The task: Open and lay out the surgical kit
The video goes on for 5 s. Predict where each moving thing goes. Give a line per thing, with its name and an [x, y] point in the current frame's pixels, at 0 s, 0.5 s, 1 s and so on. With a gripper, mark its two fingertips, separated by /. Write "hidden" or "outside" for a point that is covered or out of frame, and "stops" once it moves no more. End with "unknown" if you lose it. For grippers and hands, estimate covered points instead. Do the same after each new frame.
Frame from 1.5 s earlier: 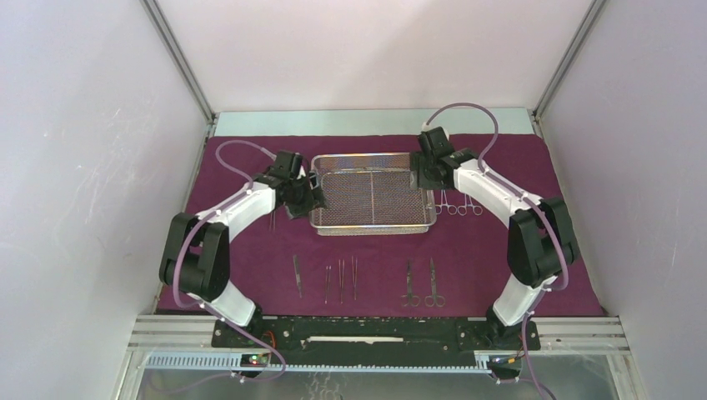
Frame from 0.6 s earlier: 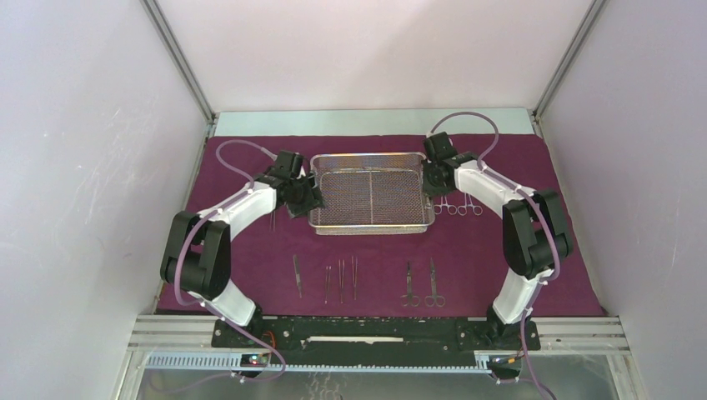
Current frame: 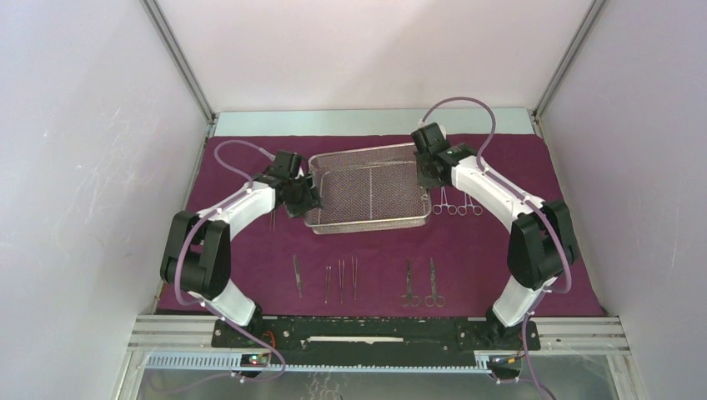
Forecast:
long steel tweezers: [391, 162] [398, 173] [405, 184] stops
robot's left gripper: [308, 213]/[323, 206] [308, 213]/[323, 207] [310, 212]/[325, 206] [308, 212]/[328, 203] [304, 211]/[329, 200] [298, 197]/[324, 188] [295, 205]/[322, 200] stops
robot's right gripper: [425, 185]/[427, 185] [425, 182]/[426, 182] [428, 195]/[430, 194] [422, 195]/[430, 195] [417, 186]/[440, 187] [408, 172]/[435, 173] [388, 178]/[411, 179] [392, 185]/[408, 187] [396, 185]/[405, 186] [399, 191]/[404, 192] [402, 192]/[402, 192]

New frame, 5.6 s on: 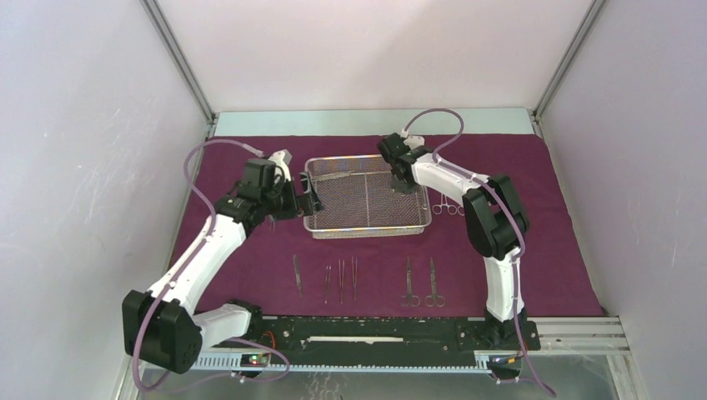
long steel tweezers: [402, 187] [402, 188] [402, 188] [402, 188] [402, 191] [405, 202] [408, 203] [408, 203] [408, 203] [406, 200] [391, 174]
robot's left gripper: [296, 211]/[323, 206] [300, 218]/[326, 209] [301, 209]/[327, 199] [301, 208]/[327, 198] [300, 208]/[326, 198] [303, 206]/[328, 195] [303, 206]/[329, 195] [304, 206]/[329, 195] [304, 206]/[329, 195] [302, 203]/[327, 192] [296, 185]/[321, 173]
robot's right gripper: [405, 191]/[405, 191] [407, 189]/[407, 189] [408, 189]/[408, 189] [408, 185]/[408, 185] [406, 187]/[406, 187] [387, 204]/[399, 202] [400, 193]/[413, 193] [403, 201]/[415, 202] [406, 203]/[409, 204] [407, 202]/[407, 202] [395, 179]/[395, 179]

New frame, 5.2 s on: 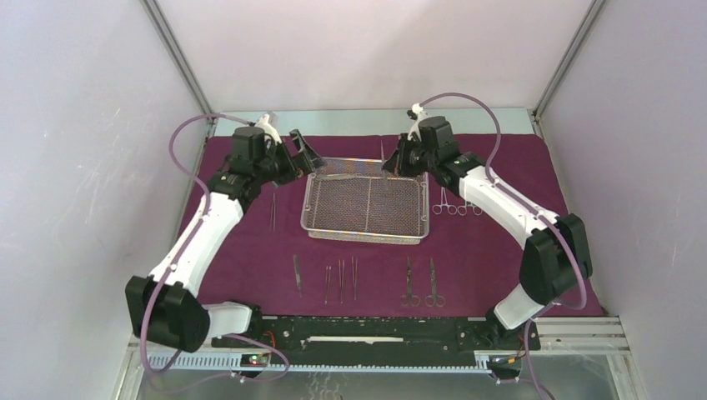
long steel tweezers: [383, 161] [369, 153] [360, 147] [353, 146] [347, 146] [345, 148] [345, 156] [343, 172] [349, 190] [358, 200] [363, 207]
robot's left gripper: [301, 172]/[324, 162] [325, 179]/[340, 172] [344, 176]/[352, 171] [351, 179]/[356, 174] [354, 175]/[356, 172] [356, 172]/[356, 172] [355, 176]/[355, 176] [340, 194]/[340, 194] [338, 210]/[338, 210] [344, 217]/[344, 217] [343, 221]/[343, 221]
robot's right gripper: [385, 167]/[385, 167] [370, 156]/[370, 156] [359, 146]/[359, 146] [351, 148]/[351, 148] [346, 151]/[346, 151] [344, 153]/[344, 153] [344, 155]/[345, 156] [366, 148]/[375, 153] [366, 155]/[380, 153] [366, 186]/[374, 183] [368, 202]/[371, 200]

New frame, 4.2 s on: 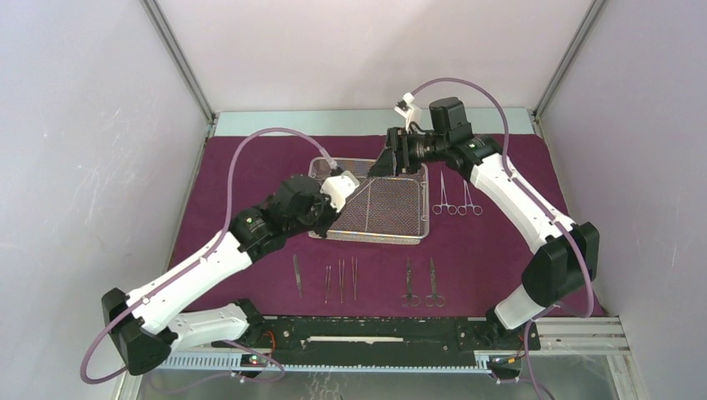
long steel tweezers: [356, 196] [361, 203] [363, 208] [363, 209] [362, 207] [358, 195] [347, 181] [335, 177] [331, 177] stops
robot's left gripper: [340, 212]/[340, 212] [344, 219]/[344, 219] [342, 220]/[342, 220] [341, 219]/[341, 219] [334, 207]/[343, 220] [313, 188]/[341, 210] [309, 188]/[327, 175] [322, 185]/[321, 165] [320, 177]/[318, 163] [322, 174]/[320, 167] [320, 169]/[320, 169]
robot's right gripper: [367, 175]/[378, 173] [366, 196]/[371, 194] [368, 209]/[370, 208] [369, 209]/[369, 209] [368, 208]/[368, 208] [365, 195]/[365, 195] [359, 178]/[359, 178] [344, 182]/[344, 182] [339, 181]/[339, 181] [339, 185]/[339, 185] [338, 191]/[344, 188]

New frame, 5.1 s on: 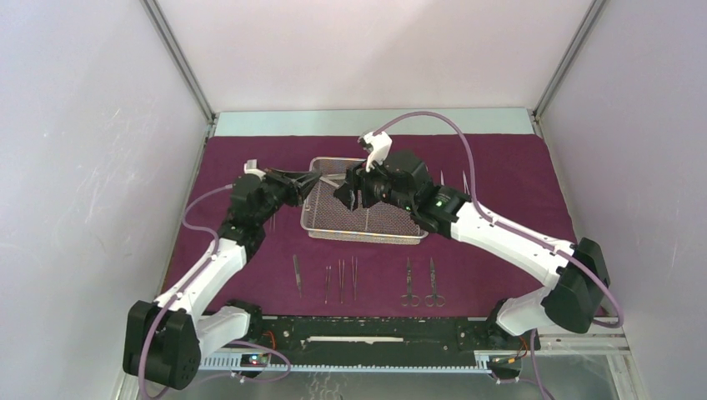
long steel tweezers: [330, 182] [305, 181] [283, 204] [276, 208] [281, 210] stops
robot's left gripper: [319, 171]/[319, 171] [292, 165]/[292, 165] [275, 184]/[275, 184] [274, 187]/[274, 187] [282, 192]/[282, 192] [285, 198]/[285, 198] [283, 200]/[286, 200] [279, 192]/[289, 192] [270, 175]/[299, 169] [287, 208]/[310, 194] [291, 211]/[311, 197]
robot's right gripper: [333, 193]/[349, 184] [355, 180]/[378, 169] [375, 174]/[399, 164] [386, 173]/[408, 164] [388, 173]/[410, 165] [389, 173]/[411, 165] [389, 173]/[411, 165] [388, 174]/[410, 165] [386, 174]/[409, 167] [373, 177]/[397, 170] [344, 179]/[363, 169]

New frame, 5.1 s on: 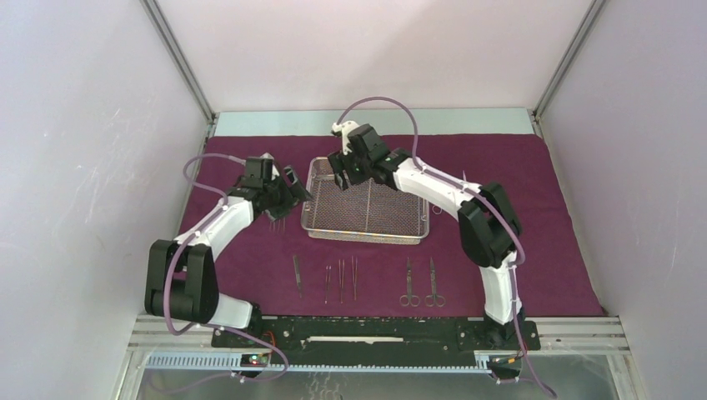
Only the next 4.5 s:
wire mesh tray: [367, 201] [367, 201] [367, 201] [367, 188] [363, 187] [363, 189] stops
slim steel instrument: [341, 177] [341, 177] [341, 177] [333, 172] [328, 169] [330, 170] [331, 180] [332, 196] [333, 212] [334, 219]
slim steel instrument: [340, 175] [340, 175] [340, 175] [332, 170] [327, 166] [329, 166] [329, 172] [329, 182] [329, 191] [329, 196]
robot's left gripper: [291, 211]/[311, 198] [299, 205]/[315, 196] [301, 204]/[313, 198] [310, 199]/[311, 199] stops
robot's right gripper: [339, 181]/[357, 170] [343, 189]/[360, 178] [354, 196]/[372, 186] [364, 200]/[382, 192] [363, 201]/[382, 194] [361, 209]/[380, 205] [361, 208]/[379, 204] [362, 210]/[380, 206] [361, 213]/[379, 209] [340, 217]/[356, 207]

